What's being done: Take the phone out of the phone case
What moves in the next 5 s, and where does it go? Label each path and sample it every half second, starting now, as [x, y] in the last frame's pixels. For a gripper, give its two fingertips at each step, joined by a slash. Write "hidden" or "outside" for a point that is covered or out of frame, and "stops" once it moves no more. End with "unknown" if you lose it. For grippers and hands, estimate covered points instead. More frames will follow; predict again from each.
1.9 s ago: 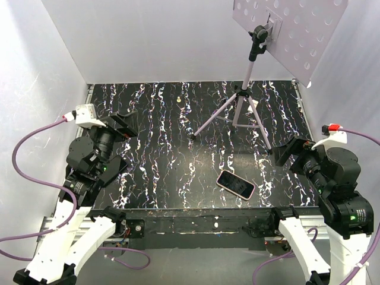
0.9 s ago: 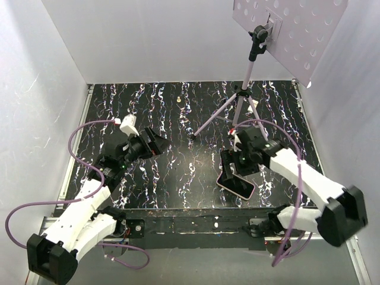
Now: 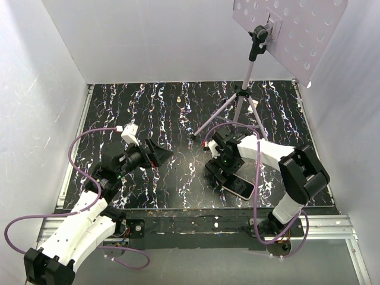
purple-edged phone: [236, 185] [234, 184] [233, 183] [220, 180] [217, 177] [212, 173] [205, 170] [199, 156] [207, 160] [214, 152] [216, 150]
pink phone case: [236, 185] [234, 184] [233, 183] [220, 180] [217, 177] [212, 173] [205, 170] [199, 156] [207, 160] [214, 152] [216, 150]
robot's left gripper: [159, 153]/[172, 152] [157, 156]/[171, 155] [166, 178]/[176, 171] [179, 183]/[187, 179] [189, 183]/[198, 183] [199, 175]/[208, 181] [207, 176]/[207, 176] [204, 159]/[205, 159] [208, 168]/[207, 168] [202, 170]/[202, 170] [201, 167]/[200, 168]
robot's right gripper: [220, 184]/[232, 173] [222, 186]/[232, 174] [217, 182]/[229, 171] [207, 171]/[222, 168] [210, 165]/[225, 167] [208, 164]/[221, 167] [215, 165]/[224, 166] [220, 171]/[227, 170] [212, 159]/[214, 160] [217, 145]/[217, 146] [220, 141]/[220, 142]

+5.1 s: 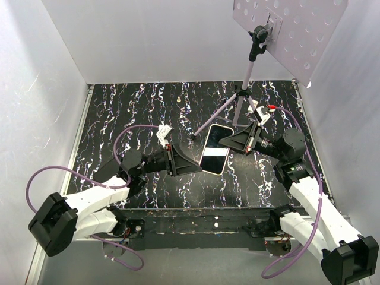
purple-edged phone: [216, 150] [219, 147] [226, 142] [225, 139] [221, 136] [217, 132] [211, 140] [211, 151] [212, 152] [211, 158] [210, 160]
pink phone case: [216, 150] [219, 147] [226, 142] [225, 139] [221, 136] [217, 133] [211, 141] [211, 152] [212, 152] [211, 158] [210, 160]
robot's left gripper: [202, 167]/[201, 168] [205, 168]/[204, 169] [214, 162]/[214, 163] [216, 153]/[217, 153] [211, 147]/[211, 147] [201, 138]/[202, 138] [196, 145]/[198, 146] [188, 154]/[196, 161] [177, 146]/[190, 152] [207, 141]/[210, 144] [212, 144]/[212, 144]
robot's right gripper: [220, 141]/[220, 142] [223, 138]/[222, 139] [229, 130]/[228, 130] [226, 128]/[226, 128] [222, 123]/[221, 124] [222, 123]/[221, 125] [215, 130]/[214, 132] [216, 143]/[215, 143] [216, 144]/[216, 144] [214, 150]/[214, 150] [212, 152]/[212, 152]

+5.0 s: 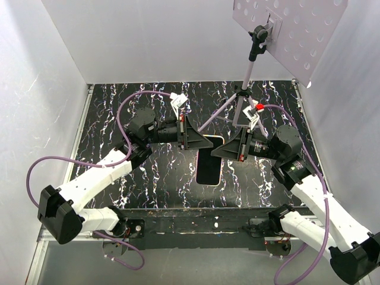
purple-edged phone: [210, 160] [201, 144] [200, 143] [197, 144] [190, 144] [190, 141] [189, 138] [187, 137] [188, 139] stops
pink phone case: [210, 160] [201, 144] [200, 143] [197, 144] [190, 144] [190, 141] [189, 138] [187, 137] [188, 139] stops
robot's left gripper: [212, 144]/[212, 144] [200, 127]/[200, 127] [199, 126]/[199, 125] [200, 129]/[200, 129] [197, 125]/[197, 124] [192, 120]/[192, 120] [192, 119]/[192, 119] [191, 118]/[190, 118] [191, 123]/[191, 123] [192, 119]/[192, 119] [191, 119]/[191, 118]
robot's right gripper: [212, 152]/[212, 152] [210, 166]/[212, 163] [205, 169]/[206, 167] [200, 176]/[201, 175] [196, 168]/[196, 168] [206, 169]/[215, 158] [196, 169]/[197, 165] [195, 167]/[195, 167] [198, 159]/[200, 156] [196, 175]/[197, 166] [195, 171]/[195, 166]

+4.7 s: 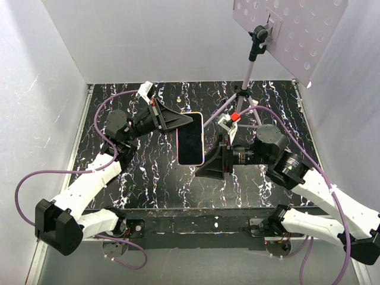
purple-edged phone: [191, 138] [189, 138] [189, 140] [187, 138] [186, 135] [186, 133] [186, 135] [187, 136] [198, 133] [206, 134] [208, 135]
pink phone case: [191, 138] [189, 138] [189, 140] [187, 138] [186, 135] [186, 133] [186, 135] [187, 136] [198, 133] [206, 134] [208, 135]
robot's left gripper: [192, 119]/[191, 118] [191, 119]/[191, 118] [192, 121]/[191, 121] [192, 117]/[191, 116] [189, 114]/[189, 114] [188, 113]/[188, 113] [188, 115]/[188, 114] [190, 119]/[190, 119] [194, 128]/[194, 122] [193, 140]/[192, 140] [196, 148]/[194, 149]
robot's right gripper: [196, 173]/[197, 165] [193, 171]/[194, 166] [194, 172]/[194, 170] [191, 151]/[192, 151] [207, 163]/[212, 162] [199, 153]/[202, 153] [193, 150]/[195, 151] [190, 146]/[191, 147] [199, 143]/[199, 143] [212, 144]/[212, 144] [212, 145]/[211, 146]

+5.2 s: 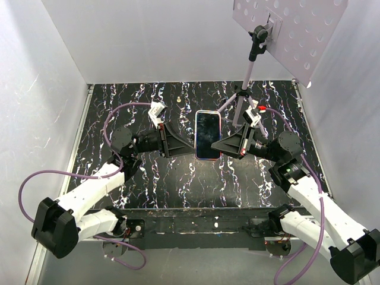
purple-edged phone: [208, 135] [208, 135] [210, 137] [222, 159] [219, 170] [202, 179] [183, 188] [178, 191] [177, 191] [176, 187] [176, 186]
pink phone case: [208, 135] [208, 135] [209, 134] [165, 123] [140, 100] stops
robot's left gripper: [197, 149]/[196, 150] [198, 151]/[197, 152] [197, 141]/[198, 140] [161, 130]/[161, 129] [142, 104]/[143, 103] [135, 114]/[138, 97] [112, 141]/[123, 123] [116, 155]/[129, 140] [112, 164]/[124, 147] [115, 166]/[128, 150] [96, 159]/[112, 147]
robot's right gripper: [212, 146]/[212, 146] [213, 146]/[213, 146] [213, 147]/[213, 147] [225, 168]/[225, 168] [222, 177]/[222, 178] [205, 174]/[205, 174] [190, 186]/[190, 186] [186, 190]/[186, 190] [185, 189]/[185, 186] [186, 175]/[191, 159] [205, 186]/[215, 171]

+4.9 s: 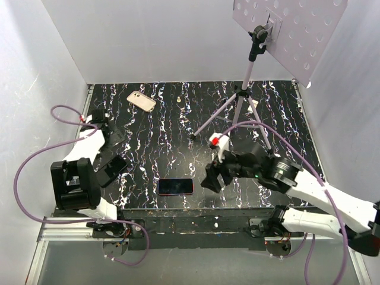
phone in black case: [111, 171] [111, 171] [117, 173] [122, 172] [121, 171] [145, 150] [180, 151] [194, 162] [206, 158] [212, 149] [214, 144]
robot's left gripper: [101, 156]/[117, 145] [98, 155]/[114, 145] [107, 177]/[120, 163] [119, 183]/[134, 170] [119, 183]/[130, 173] [128, 157]/[141, 150] [177, 149]/[187, 161] [189, 152]/[194, 168] [183, 144]/[196, 163] [175, 148]/[185, 140] [197, 140]/[198, 137]
robot's right gripper: [202, 184]/[212, 168] [217, 193]/[222, 175] [219, 197]/[223, 178] [220, 198]/[224, 179] [219, 183]/[233, 171] [224, 172]/[243, 168] [219, 157]/[232, 158] [202, 155]/[210, 156] [210, 157]/[211, 158] [219, 150]/[219, 151] [220, 145]/[220, 146]

